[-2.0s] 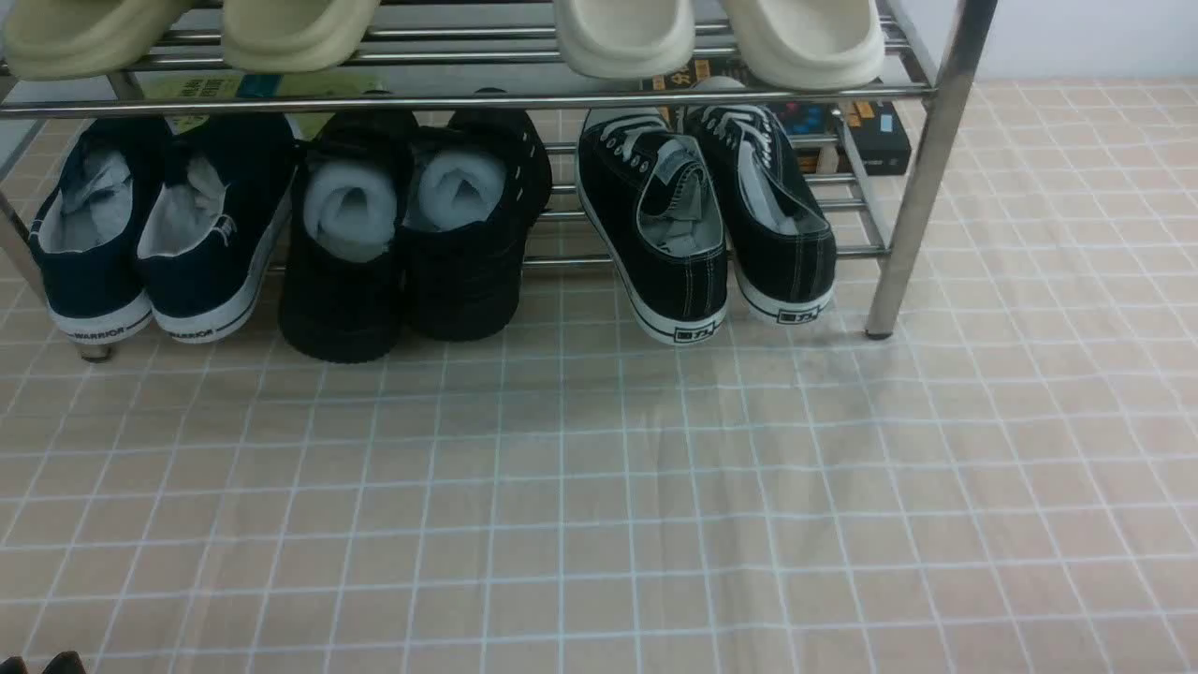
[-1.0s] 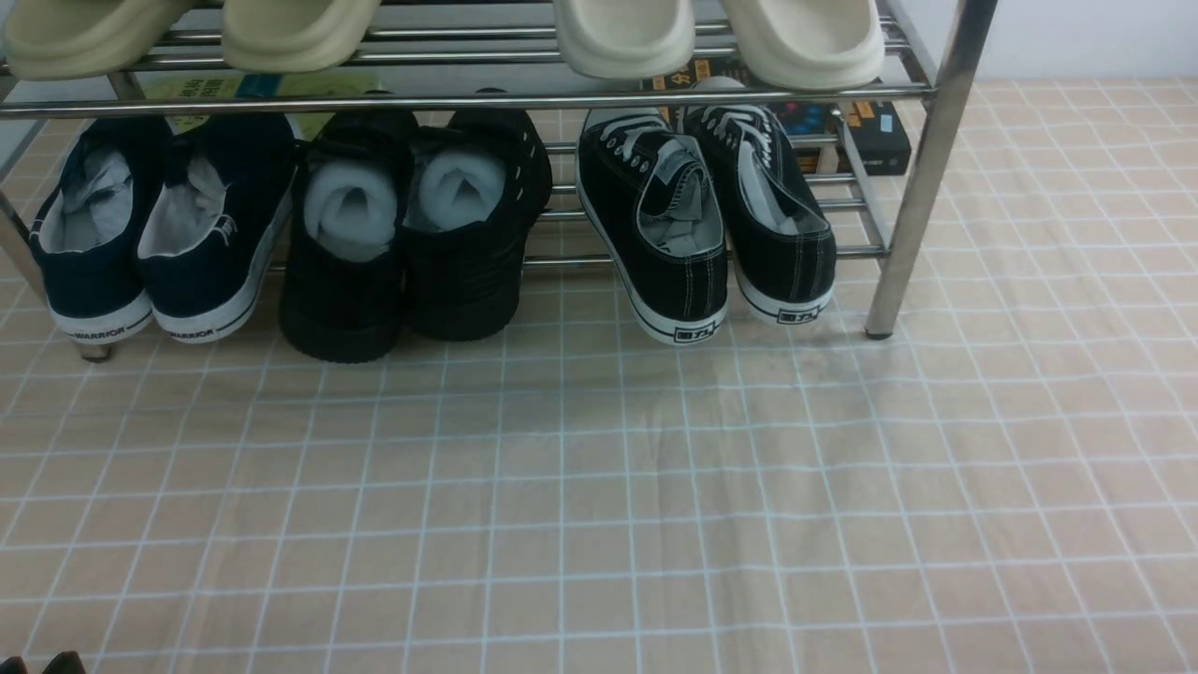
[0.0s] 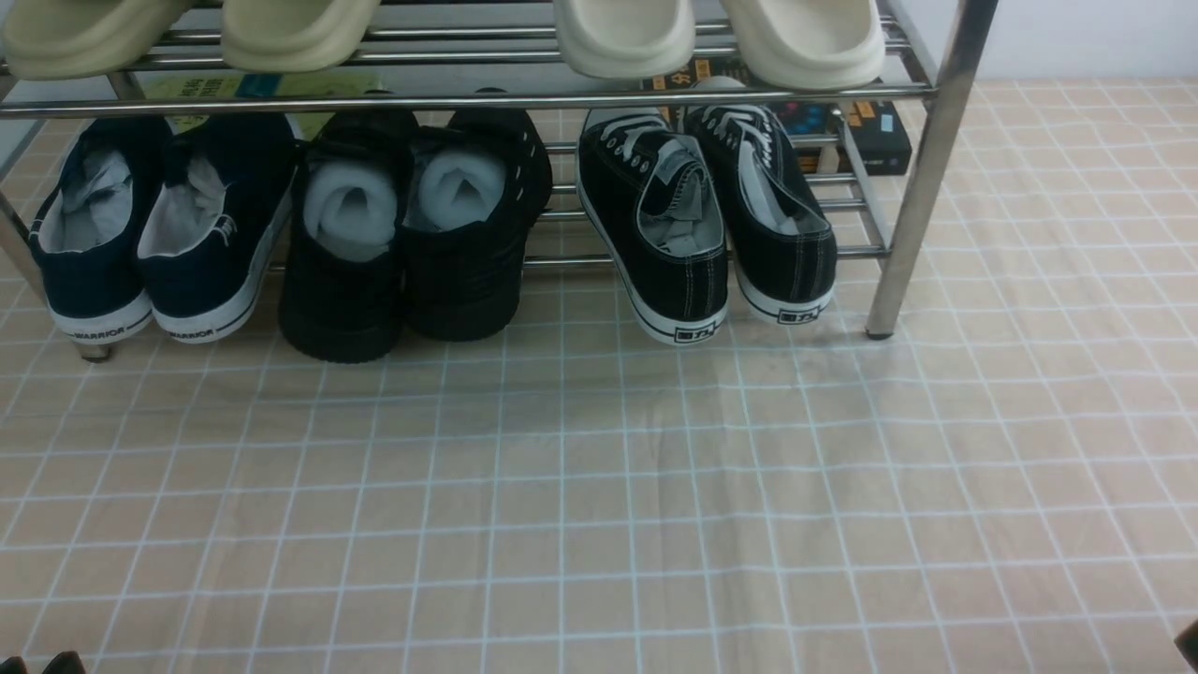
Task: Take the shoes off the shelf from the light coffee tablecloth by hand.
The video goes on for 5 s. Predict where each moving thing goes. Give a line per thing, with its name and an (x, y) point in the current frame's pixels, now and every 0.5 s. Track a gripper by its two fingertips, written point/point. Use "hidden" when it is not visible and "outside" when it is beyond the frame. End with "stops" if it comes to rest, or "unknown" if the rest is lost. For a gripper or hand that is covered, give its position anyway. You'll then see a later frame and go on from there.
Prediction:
black canvas sneaker with white laces: (653, 219) (653, 219) (653, 219) (653, 219) (662, 223) (673, 227) (683, 232) (724, 374) (699, 396) (674, 423) (657, 459)
robot's right gripper: (1182, 638)/(1196, 658) outside (977, 409)/(978, 410) (733, 324)/(737, 323) (634, 242)/(670, 224) (620, 255)/(642, 244) (645, 237)/(647, 236) (693, 392)/(696, 389) (675, 463)/(678, 462) (620, 450)/(626, 448) (561, 471)/(629, 448)

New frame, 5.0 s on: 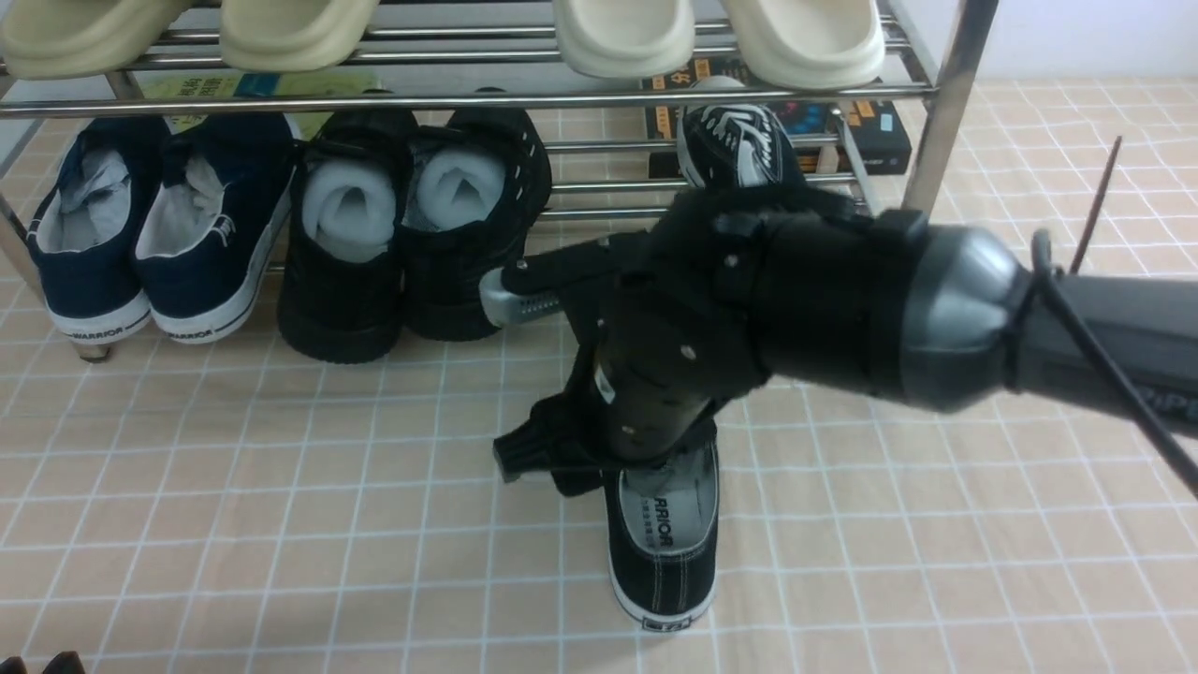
black canvas sneaker with white laces: (764, 202) (764, 202) (764, 202) (762, 206) (876, 213) (884, 345) (875, 425) (841, 428) (806, 432) stops
robot's right gripper: (561, 471)/(629, 448) (712, 268)/(713, 267) (716, 201)/(773, 187) (722, 250)/(750, 239) (835, 237)/(838, 236) (932, 425)/(935, 424) (803, 420)/(806, 419) (760, 425)/(765, 425) (734, 447)/(763, 447) (917, 279)/(918, 279) outside

